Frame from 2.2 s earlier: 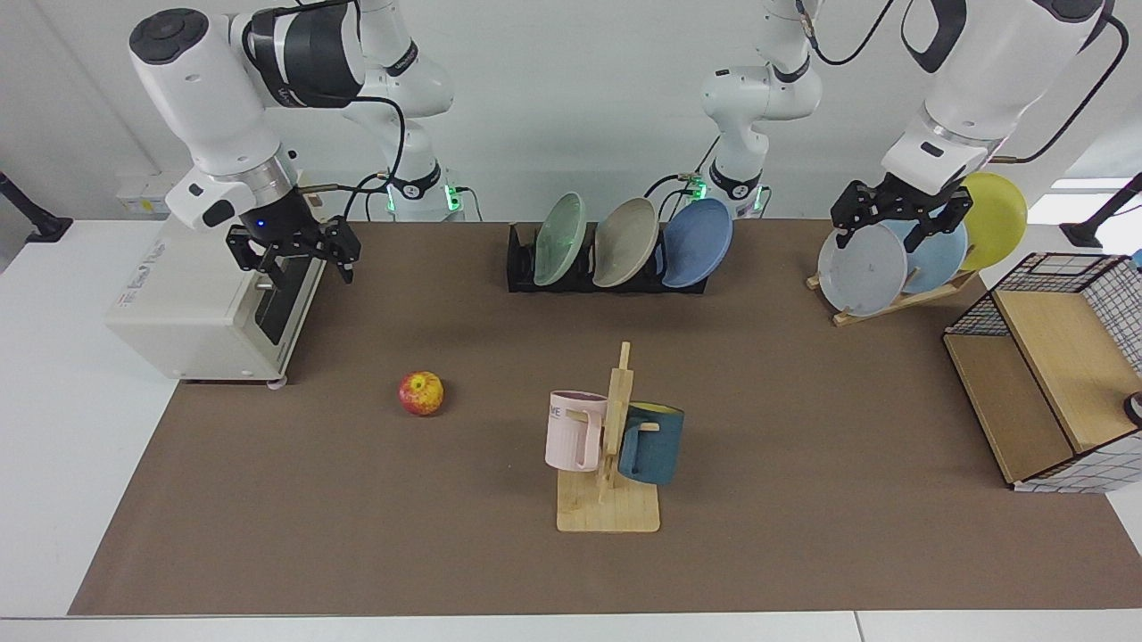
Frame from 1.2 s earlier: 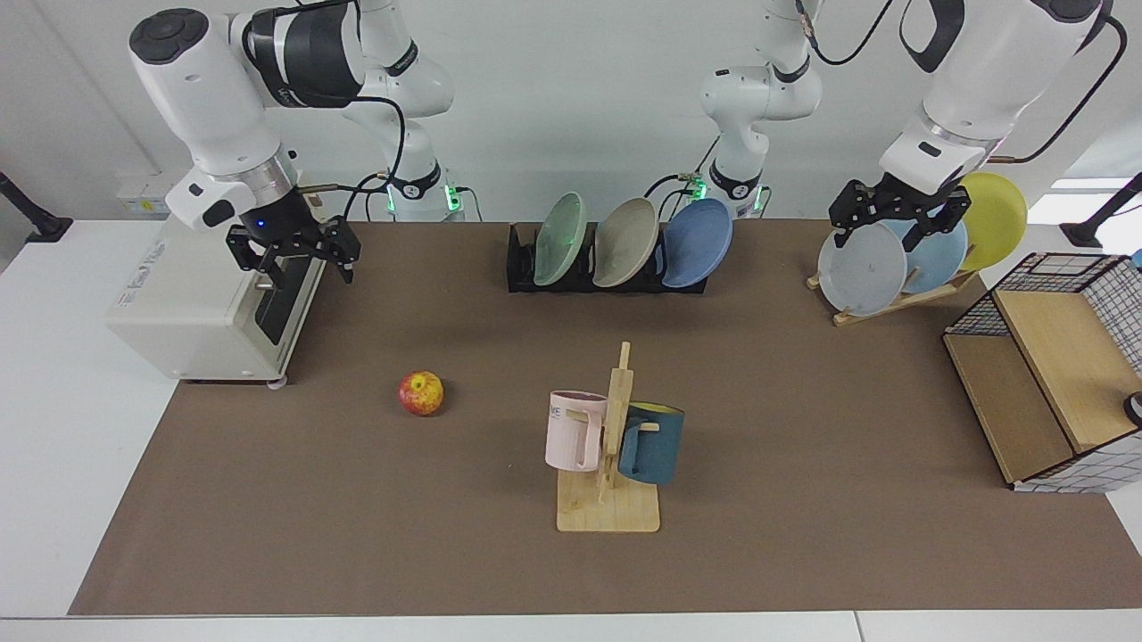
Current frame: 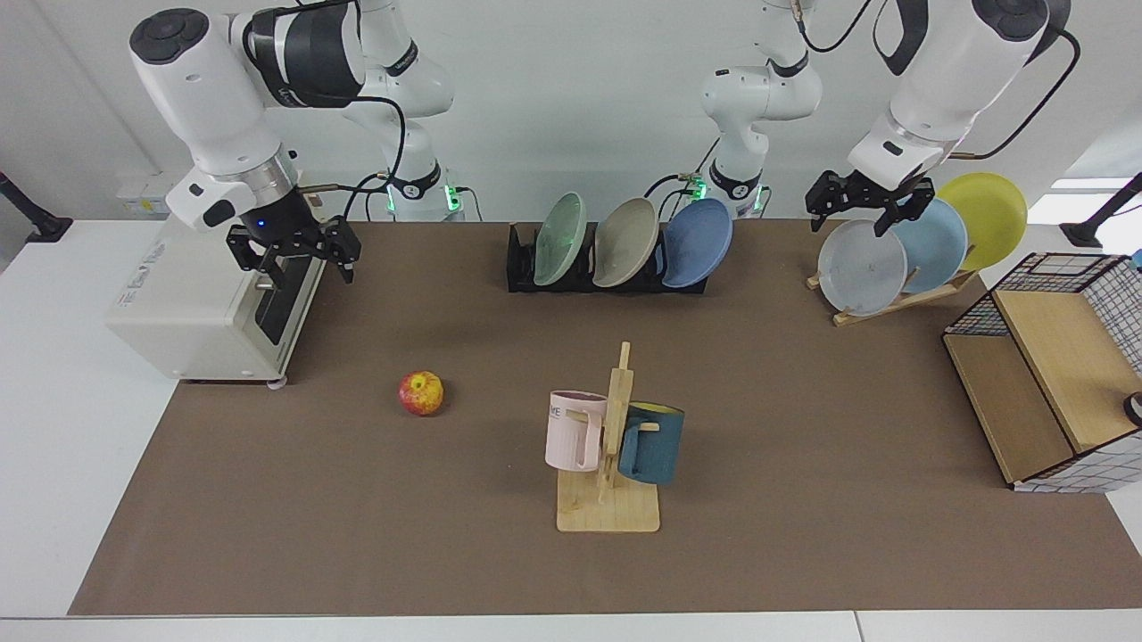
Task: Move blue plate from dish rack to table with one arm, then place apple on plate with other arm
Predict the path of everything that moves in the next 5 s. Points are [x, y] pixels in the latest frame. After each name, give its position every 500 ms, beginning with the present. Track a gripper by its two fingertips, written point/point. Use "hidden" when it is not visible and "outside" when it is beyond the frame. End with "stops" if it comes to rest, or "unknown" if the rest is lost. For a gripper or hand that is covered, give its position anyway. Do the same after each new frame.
blue plate: [696, 243] [696, 243] [696, 243] [695, 243] [691, 242] [701, 233] [744, 255] [752, 302] [705, 335] [659, 347] [623, 350]
red-yellow apple: [421, 392] [421, 392] [421, 392] [421, 392] [421, 392] [421, 392] [421, 392] [421, 392] [422, 391] [417, 375] [410, 349]
robot's left gripper: [817, 227]/[875, 231] [737, 225]/[788, 232] [705, 234]/[750, 240] [705, 229]/[740, 233] [711, 230]/[718, 231] [720, 216]/[728, 217] [773, 231]/[781, 232] [784, 285]/[791, 285] [732, 330]/[737, 330] [685, 334]/[691, 335] [652, 338]/[659, 340]
robot's right gripper: [286, 285]/[348, 279] [287, 285]/[349, 279] [299, 286]/[361, 282] [336, 315]/[396, 313] [373, 349]/[428, 348] [384, 373]/[436, 373] [397, 397]/[447, 397] [400, 400]/[448, 401] [404, 401]/[445, 401] [399, 392]/[442, 392] [389, 353]/[435, 352]

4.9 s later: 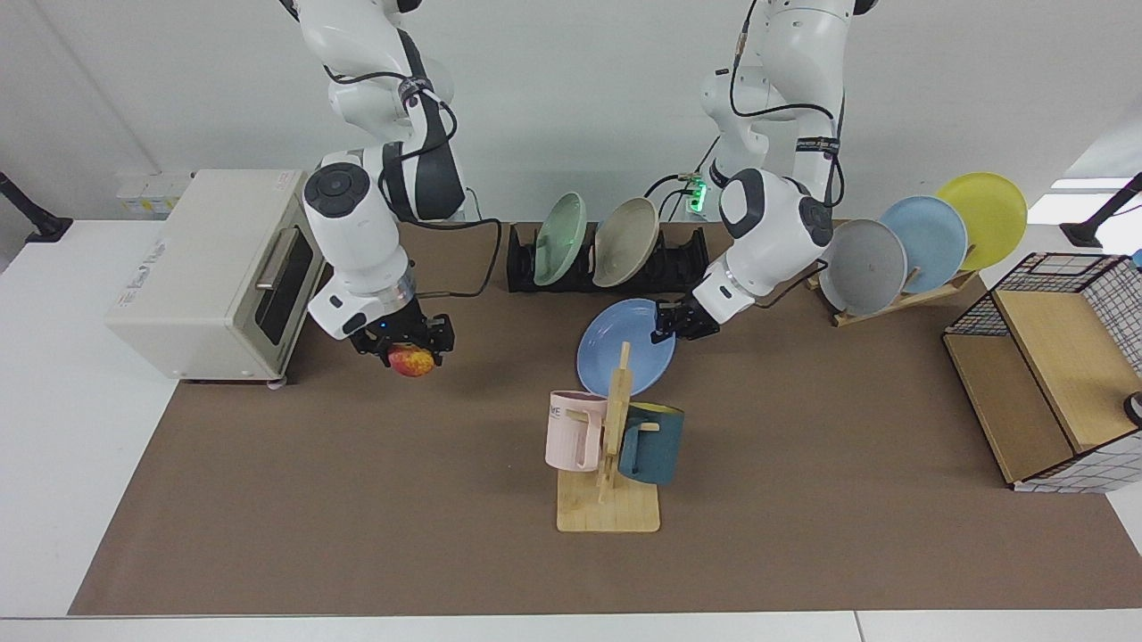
red-yellow apple: [410, 355] [410, 331] [440, 325] [482, 312] [552, 285] [596, 281] [606, 303] [605, 322] [606, 331] stops
robot's left gripper: [655, 339]/[661, 340] [644, 335]/[673, 343] [686, 342]/[730, 349] [768, 294]/[822, 296] [800, 245]/[857, 245] [806, 243]/[864, 243] [804, 247]/[863, 249] [806, 251]/[865, 253] [807, 251]/[867, 255] [815, 254]/[875, 258] [818, 255]/[878, 258]
robot's right gripper: [391, 363]/[437, 362] [386, 340]/[433, 338] [420, 335]/[466, 330] [464, 321]/[509, 317] [531, 291]/[575, 291] [578, 285]/[620, 287] [587, 313]/[627, 316] [586, 332]/[624, 336] [586, 340]/[624, 345] [587, 336]/[633, 341] [568, 322]/[619, 322]

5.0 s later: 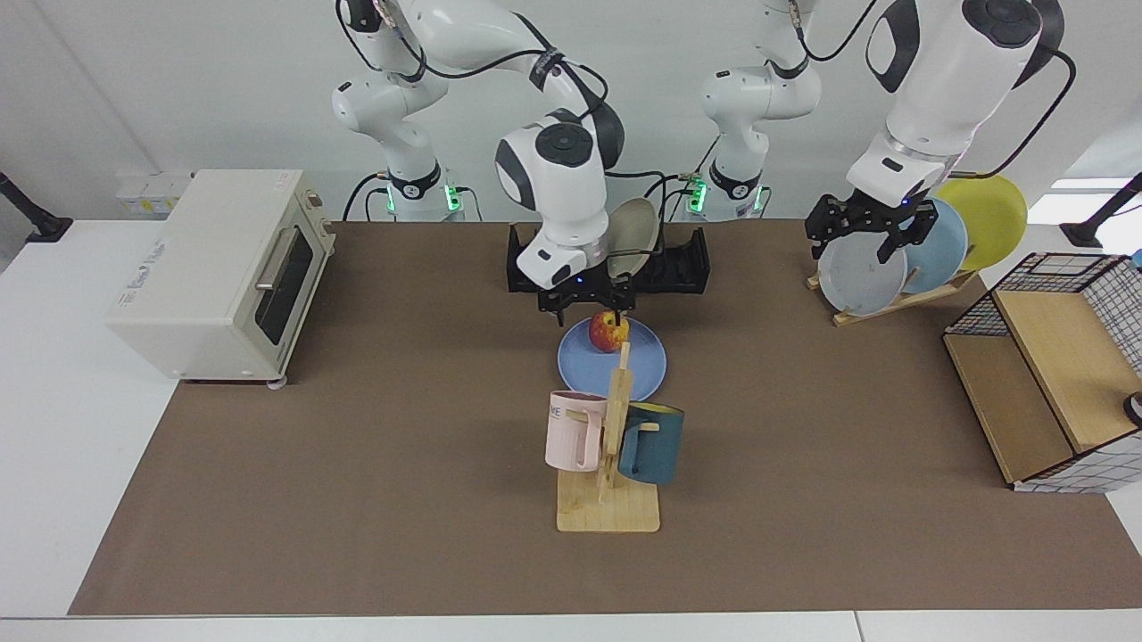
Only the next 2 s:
robot's right gripper: [561, 324]/[613, 323] [461, 334]/[517, 327] [360, 313]/[420, 300] [294, 285]/[358, 273] [285, 285]/[348, 275]

